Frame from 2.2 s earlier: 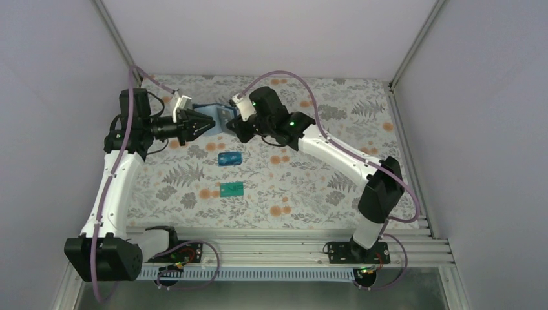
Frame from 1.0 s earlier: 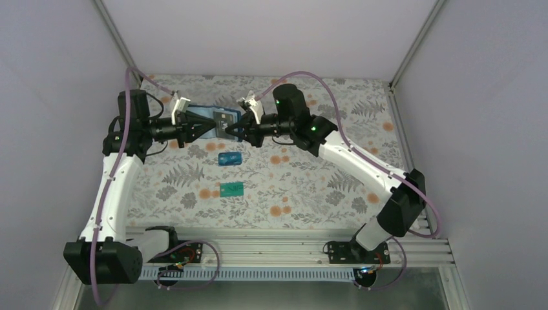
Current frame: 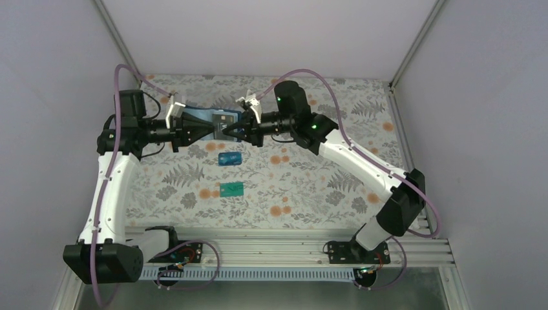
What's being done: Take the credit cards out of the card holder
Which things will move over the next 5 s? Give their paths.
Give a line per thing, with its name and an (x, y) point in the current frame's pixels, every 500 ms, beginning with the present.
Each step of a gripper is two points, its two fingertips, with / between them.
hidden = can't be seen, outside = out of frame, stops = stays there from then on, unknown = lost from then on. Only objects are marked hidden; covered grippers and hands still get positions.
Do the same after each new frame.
blue card holder: (211, 124) (211, 123) (211, 123) (216, 124) (215, 124) (216, 126) (220, 126) (240, 114) (259, 101) (263, 98) (267, 94)
black credit card: (223, 127) (223, 126) (222, 125) (222, 129) (222, 129) (223, 131) (223, 130) (221, 128) (214, 131) (200, 142) (185, 154)
robot's left gripper: (213, 126)/(213, 129) (213, 123)/(214, 128) (214, 126)/(214, 127) (213, 128)/(213, 129) (212, 129)/(212, 130) (212, 127)/(212, 129) (212, 127)/(212, 128) (210, 123)/(210, 124) (204, 119)/(204, 119) (176, 139)/(177, 138) (170, 151)/(171, 150)
robot's right gripper: (223, 131)/(224, 129) (222, 129)/(222, 127) (222, 132)/(222, 128) (229, 144)/(231, 130) (235, 135)/(235, 132) (236, 137)/(236, 135) (241, 135)/(241, 133) (256, 126)/(256, 124) (278, 109)/(279, 108) (281, 106)/(282, 105) (282, 106)/(283, 105)

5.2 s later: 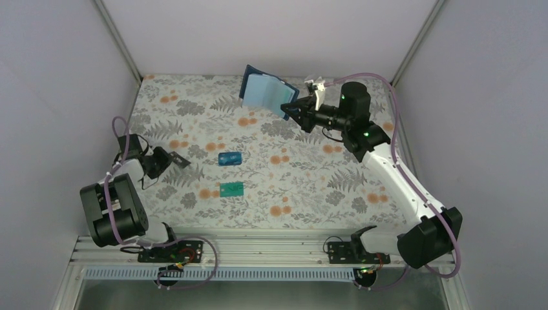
blue card holder: (269, 92) (270, 92) (271, 93) (272, 94) (272, 95) (274, 97) (275, 97) (264, 103) (245, 114) (240, 115) (238, 121)
robot's left gripper: (170, 160)/(171, 159) (166, 161)/(172, 154) (169, 148)/(177, 152) (173, 172)/(178, 178) (178, 168)/(183, 173) (187, 163)/(191, 167) (193, 136)/(202, 143) (202, 93)/(215, 112) (226, 107)/(231, 127) (226, 108)/(229, 132) (229, 118)/(229, 120)
robot's right gripper: (282, 106)/(283, 105) (284, 106)/(285, 104) (284, 107)/(285, 105) (286, 107)/(287, 106) (286, 108)/(288, 107) (288, 110)/(289, 108) (290, 108)/(292, 107) (281, 114)/(282, 113) (261, 124)/(262, 122) (260, 121)/(261, 119) (255, 133)/(256, 124)

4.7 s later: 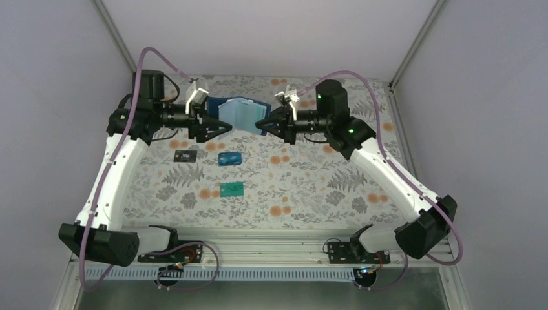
blue card holder: (239, 115) (237, 123) (239, 122) (237, 123) (238, 123) (239, 123) (239, 127) (237, 124) (235, 126) (236, 132) (237, 131)
green credit card: (255, 118) (255, 127) (256, 124) (254, 128) (254, 127) (253, 128) (255, 132) (253, 127) (250, 127) (252, 136) (253, 135)
robot's left gripper: (227, 108)/(231, 127) (229, 122)/(229, 124) (229, 124)/(229, 125) (229, 125)/(229, 126) (229, 119)/(230, 136) (234, 126)/(234, 128) (233, 130)/(233, 132) (232, 132)/(232, 134) stops
robot's right gripper: (256, 125)/(257, 123) (256, 133)/(259, 118) (258, 124)/(263, 111) (245, 126)/(247, 121) (245, 125)/(245, 123) (242, 127)/(243, 122) (260, 133)/(265, 117) (258, 127)/(260, 121) (253, 127)/(255, 119) (259, 154)/(259, 138) (261, 137)/(263, 126)

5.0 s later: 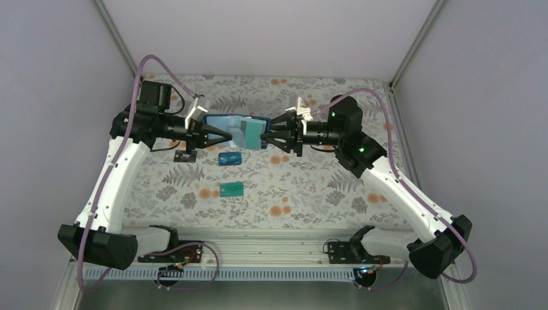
blue card holder: (237, 131) (237, 131) (237, 130) (237, 130) (237, 128) (239, 120) (252, 113) (249, 108) (247, 102) (244, 103) (237, 123)
green credit card: (253, 134) (253, 135) (252, 136) (251, 137) (251, 134) (249, 128) hidden hidden hidden (234, 106) (231, 128)
robot's left gripper: (231, 135)/(231, 137) (231, 135)/(231, 137) (231, 134)/(231, 136) (231, 134)/(231, 136) (232, 133)/(231, 134) (227, 115)/(230, 139) (219, 111)/(230, 129) (228, 101)/(244, 120) (212, 91)/(234, 111) (208, 99)/(221, 123) (214, 108)/(223, 131)
robot's right gripper: (262, 136)/(263, 125) (265, 133)/(267, 121) (262, 131)/(264, 121) (254, 141)/(255, 123) (242, 132)/(246, 119) (247, 118)/(249, 117) (259, 115)/(261, 114) (237, 110)/(239, 109) (238, 107)/(240, 107) (250, 108)/(251, 106) (246, 123)/(247, 121)

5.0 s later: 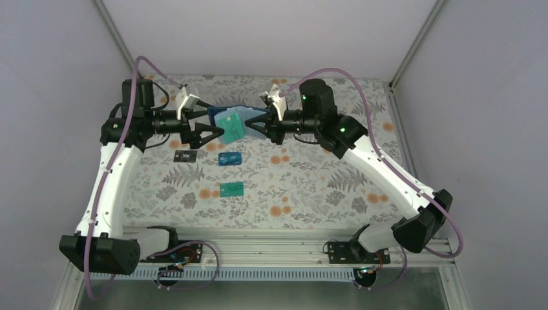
blue card holder: (237, 122) (237, 124) (231, 113) (225, 107) (224, 109) (228, 115) (229, 120) stops
green credit card: (231, 128) (229, 127) (223, 117) (216, 112) (215, 114) (219, 122) (220, 128) (220, 128) (220, 130) (225, 129) (236, 125)
robot's left gripper: (214, 108)/(223, 131) (221, 123)/(221, 125) (217, 116)/(217, 117) (205, 109)/(206, 110) (207, 111)/(208, 112) (211, 120)/(211, 122) (213, 125)/(213, 127) stops
robot's right gripper: (246, 123)/(247, 121) (245, 126)/(246, 124) (253, 120)/(265, 105) (243, 139)/(247, 117) (222, 138)/(226, 127) (239, 124)/(241, 119) (234, 132)/(234, 129) (230, 133)/(230, 130) (230, 136)/(230, 135) (233, 135)/(233, 134) (247, 127)/(247, 126)

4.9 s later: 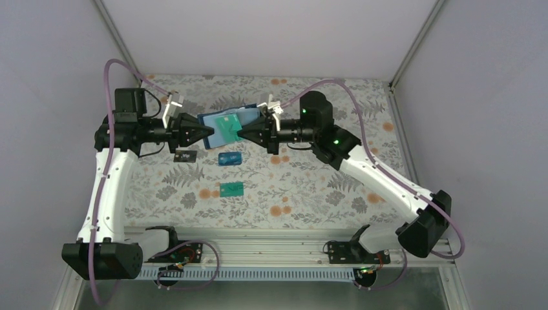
blue card holder: (230, 126) (218, 109) (201, 102) (192, 99) (193, 99) (193, 100) (193, 100) (194, 100) (197, 103) (219, 115) (223, 120)
green credit card: (229, 128) (257, 116) (245, 160) (236, 189) stops
robot's left gripper: (213, 128)/(213, 130) (203, 113)/(204, 114) (180, 101)/(182, 102) (180, 102)/(182, 103) (182, 103)/(183, 104) (182, 103)/(184, 104) (182, 104)/(184, 104) (182, 104)/(184, 105) (184, 104)/(185, 105) (203, 117)/(204, 119) (205, 123)/(205, 124)
robot's right gripper: (239, 132)/(239, 131) (264, 121)/(264, 120) (248, 170)/(248, 170) (237, 188)/(237, 187) (237, 192)/(237, 191) (238, 191)/(238, 188) (238, 188)/(238, 185) (237, 186)/(237, 178) (240, 178)/(241, 166) (252, 114)/(267, 93) (246, 117)/(257, 100)

